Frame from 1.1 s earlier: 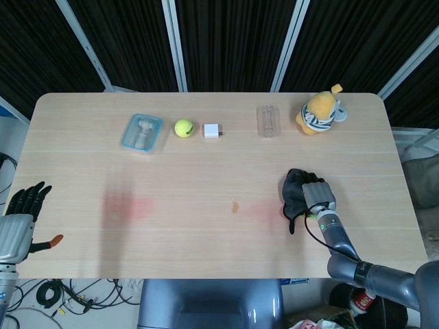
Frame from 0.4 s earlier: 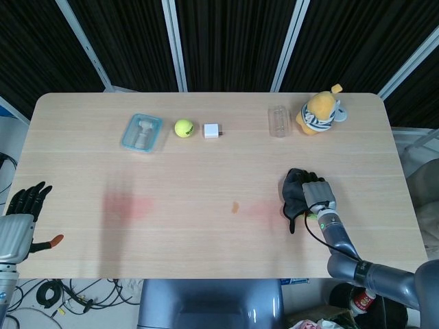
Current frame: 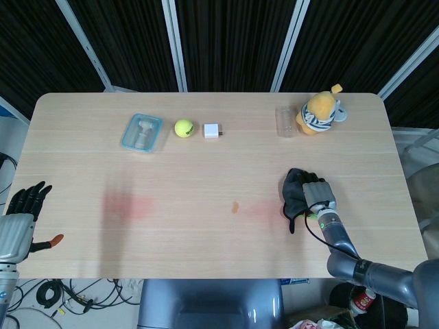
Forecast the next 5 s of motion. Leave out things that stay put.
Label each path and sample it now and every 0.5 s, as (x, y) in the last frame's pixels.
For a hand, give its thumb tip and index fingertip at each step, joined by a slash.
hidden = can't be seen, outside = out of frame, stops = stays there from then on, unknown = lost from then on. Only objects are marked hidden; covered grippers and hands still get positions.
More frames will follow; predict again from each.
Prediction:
dark grey and green cloth: (300, 197) (300, 199) (289, 206) (255, 207) (223, 216) (222, 219) (243, 211) (240, 215) (222, 220) (243, 207) (249, 201)
clear plastic bottle: (286, 121) (285, 121) (280, 121) (274, 121) (271, 121) (271, 121) (272, 121) (277, 121) (282, 121) stops
right robot hand: (299, 197)/(302, 173) (299, 197)/(302, 180) (287, 199)/(287, 187) (257, 202)/(254, 189) (224, 212)/(220, 198) (223, 215)/(220, 201) (245, 206)/(243, 193) (242, 212)/(239, 198) (225, 217)/(222, 203) (246, 203)/(244, 189) (251, 197)/(252, 183)

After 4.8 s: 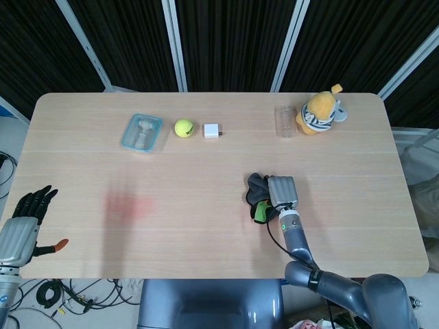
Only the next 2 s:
dark grey and green cloth: (262, 198) (231, 206) (236, 202) (275, 193) (287, 187)
clear plastic bottle: (285, 121) (280, 121) (275, 121) stops
right robot hand: (264, 194)/(265, 180) (232, 201)/(231, 188) (238, 197)/(237, 184) (278, 189)/(279, 175) (295, 199)/(296, 163)

